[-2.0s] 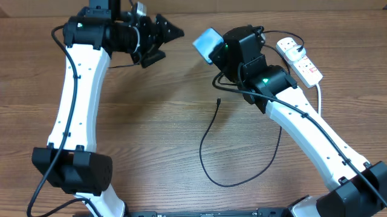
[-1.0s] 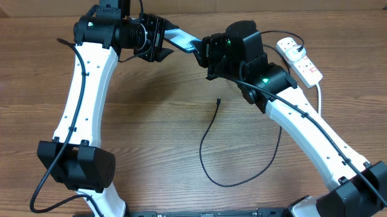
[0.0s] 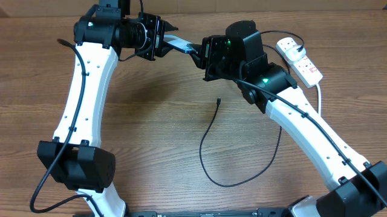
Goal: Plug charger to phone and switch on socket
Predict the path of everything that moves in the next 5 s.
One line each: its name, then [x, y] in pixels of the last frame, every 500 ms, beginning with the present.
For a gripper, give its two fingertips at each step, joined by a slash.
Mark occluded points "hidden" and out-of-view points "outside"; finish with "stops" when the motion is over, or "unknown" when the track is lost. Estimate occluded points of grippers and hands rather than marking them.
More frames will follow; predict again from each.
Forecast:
blue-screen smartphone: [178, 43] [181, 43] [184, 42] [164, 44] [159, 56] [158, 66] [158, 74] stops
robot's left gripper: [175, 46]/[177, 32] [175, 43]/[176, 36] [176, 40]/[176, 40] [149, 38]/[149, 38] [165, 59]/[165, 59] [163, 68]/[163, 68] [158, 70]/[158, 70] stops
robot's right gripper: [190, 48]/[190, 50] [189, 48]/[189, 49] [188, 37]/[187, 62] [207, 59]/[217, 87] [203, 82]/[230, 94] [208, 100]/[225, 105] [213, 103]/[223, 105] [217, 102]/[226, 104] [218, 102]/[227, 103] [217, 103]/[225, 105] [218, 105]/[223, 106]

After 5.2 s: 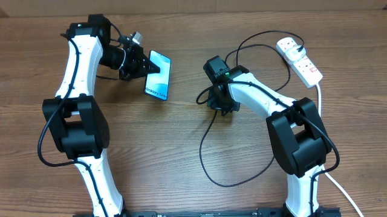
blue-screen smartphone: [158, 75] [161, 69] [165, 62] [167, 55] [167, 52] [168, 51] [179, 56] [182, 56] stops
black charging cable: [249, 107] [248, 105] [247, 102] [246, 101] [241, 104] [238, 106] [236, 105] stops
robot's left gripper: [158, 71]/[158, 71] [158, 71]/[158, 71] [164, 64]/[164, 64] [168, 49]/[168, 49] [167, 47]/[167, 47] [169, 46]/[169, 46] [182, 52]/[182, 52] stops
robot's right gripper: [218, 106]/[223, 107] [218, 107]/[219, 107] [217, 103]/[217, 103] [208, 87]/[208, 87] [195, 94]/[195, 94] [183, 108]/[183, 108] [185, 104]/[185, 104] [181, 103]/[181, 103] stops

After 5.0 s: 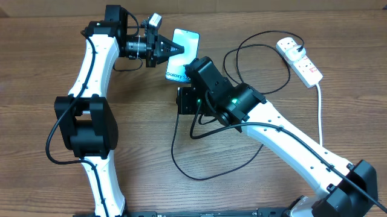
blue-screen smartphone: [183, 56] [183, 56] [183, 56] [183, 55] [183, 55] [183, 55] [182, 55] [182, 58] [180, 59] [179, 59] [175, 61]
robot's left gripper: [183, 51]/[183, 50] [183, 50]/[183, 50] [183, 50]/[183, 50] [183, 50]/[183, 50] [183, 50]/[183, 50] [183, 49]/[183, 49] [183, 51]/[183, 51] [183, 54]/[183, 54] [182, 56]/[182, 56] [181, 56]/[181, 56] [174, 60]/[174, 60]
robot's right gripper: [180, 101]/[180, 101] [177, 98]/[177, 98] [179, 95]/[179, 95] [180, 95]/[180, 95] [179, 94]/[179, 94] [178, 94]/[178, 94] [177, 95]/[177, 95] [177, 96]/[177, 96] [176, 97]/[176, 97] [171, 89]/[185, 90] [183, 85]/[207, 88]

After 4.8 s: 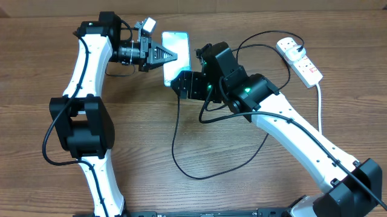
blue-screen smartphone: [177, 59] [172, 63] [187, 76] [189, 82] [187, 86] [185, 87] stops
black charging cable: [235, 104] [233, 105] [238, 109] stops
robot's left gripper: [176, 57]/[176, 57] [172, 62]/[172, 62] [188, 75]/[188, 75] [189, 82]/[190, 82] [187, 83]/[188, 83] [180, 88]/[186, 85] [165, 87]/[179, 82] [128, 41]/[159, 38] [116, 45]/[153, 44] stops
robot's right gripper: [175, 85]/[196, 87] [209, 83]/[235, 91] [216, 83]/[243, 92] [217, 84]/[243, 93] [217, 84]/[243, 93] [216, 91]/[243, 99] [216, 92]/[244, 100] [248, 74]/[273, 83] [309, 32]/[334, 47] [323, 36]/[351, 51] [317, 52]/[344, 62]

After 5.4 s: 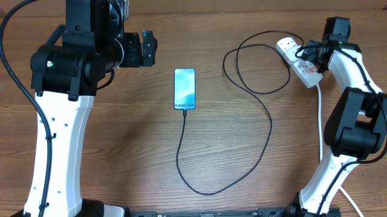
robot's right gripper: [311, 54]/[338, 63] [312, 58]/[339, 67] [308, 57]/[333, 68] [310, 56]/[334, 66] [308, 57]/[333, 68] [307, 57]/[330, 68] [306, 57]/[330, 69] [306, 57]/[329, 69] [306, 58]/[329, 69] [305, 59]/[328, 71] [320, 45]/[346, 60]

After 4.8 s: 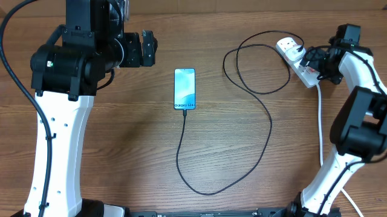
robot's right gripper: [306, 60]/[329, 73] [346, 25]/[375, 43] [324, 45]/[350, 60] [315, 58]/[340, 69] [311, 58]/[335, 69] [309, 58]/[332, 70] [308, 57]/[331, 69] [306, 57]/[329, 68] [306, 57]/[328, 69] [306, 58]/[327, 70] [305, 59]/[326, 71]

